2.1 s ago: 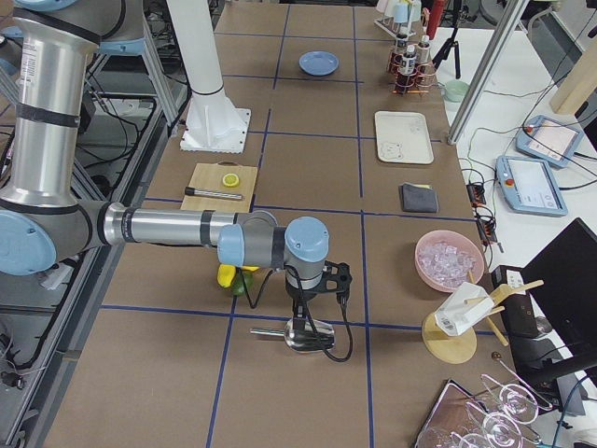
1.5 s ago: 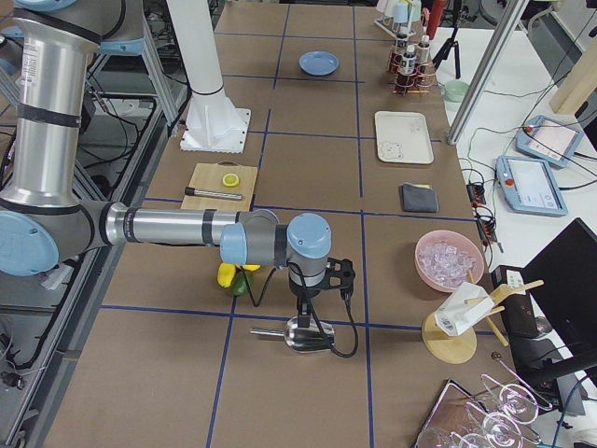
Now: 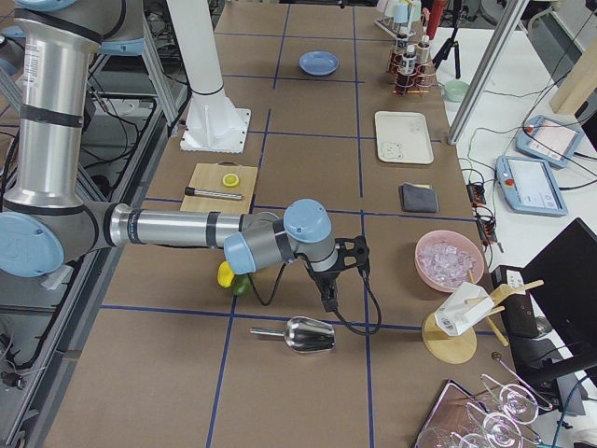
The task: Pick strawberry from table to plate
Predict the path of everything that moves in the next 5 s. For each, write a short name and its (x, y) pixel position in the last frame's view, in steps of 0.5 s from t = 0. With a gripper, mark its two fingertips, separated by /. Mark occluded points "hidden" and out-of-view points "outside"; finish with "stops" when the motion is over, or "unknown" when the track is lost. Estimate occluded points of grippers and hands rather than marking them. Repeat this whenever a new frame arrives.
blue plate: (318, 63) (318, 63) (318, 63) (318, 63) (317, 63) (318, 78) (321, 108) (316, 127) (314, 132) stops
robot's left gripper: (355, 3)/(344, 10) (341, 33)/(335, 38) (329, 48)/(326, 52) (324, 54)/(321, 57) (323, 56)/(323, 56) (325, 57)/(325, 57) (328, 93)/(328, 93) (318, 121)/(318, 121) (317, 122)/(317, 123) (317, 121)/(317, 123) (326, 102)/(324, 109)

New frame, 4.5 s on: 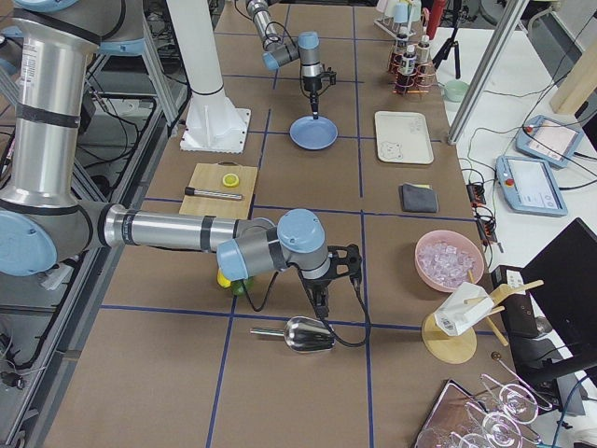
small red strawberry: hidden hidden hidden (304, 249) (304, 249) (304, 249) (304, 249) (304, 249) (304, 249) (304, 249) (310, 225)
robot's left gripper: (317, 121)/(317, 123) (327, 102)/(324, 109) (356, 46)/(348, 57) (362, 0)/(355, 10) outside stops
robot's right gripper: (323, 277)/(325, 310) (328, 270)/(331, 303) (333, 255)/(340, 285) (333, 240)/(341, 269) (329, 222)/(335, 250) (317, 223)/(321, 247) (307, 234)/(313, 257) (305, 235)/(311, 256) (305, 236)/(311, 256) (304, 239)/(310, 258) (307, 245)/(309, 253)

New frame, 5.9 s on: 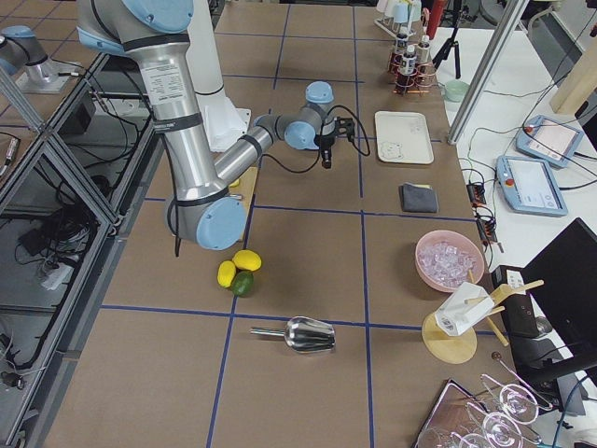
small red strawberry: (326, 164) (322, 152) (318, 140) (314, 130) stops
robot's right gripper: (327, 159)/(327, 165) (323, 131)/(323, 136) (318, 129)/(317, 133) (317, 132)/(316, 137) (317, 133)/(316, 137) (322, 122)/(319, 135) (358, 128)/(359, 145) (385, 181)/(393, 202) (363, 253)/(374, 280) (326, 299)/(332, 332) (328, 285)/(328, 318)

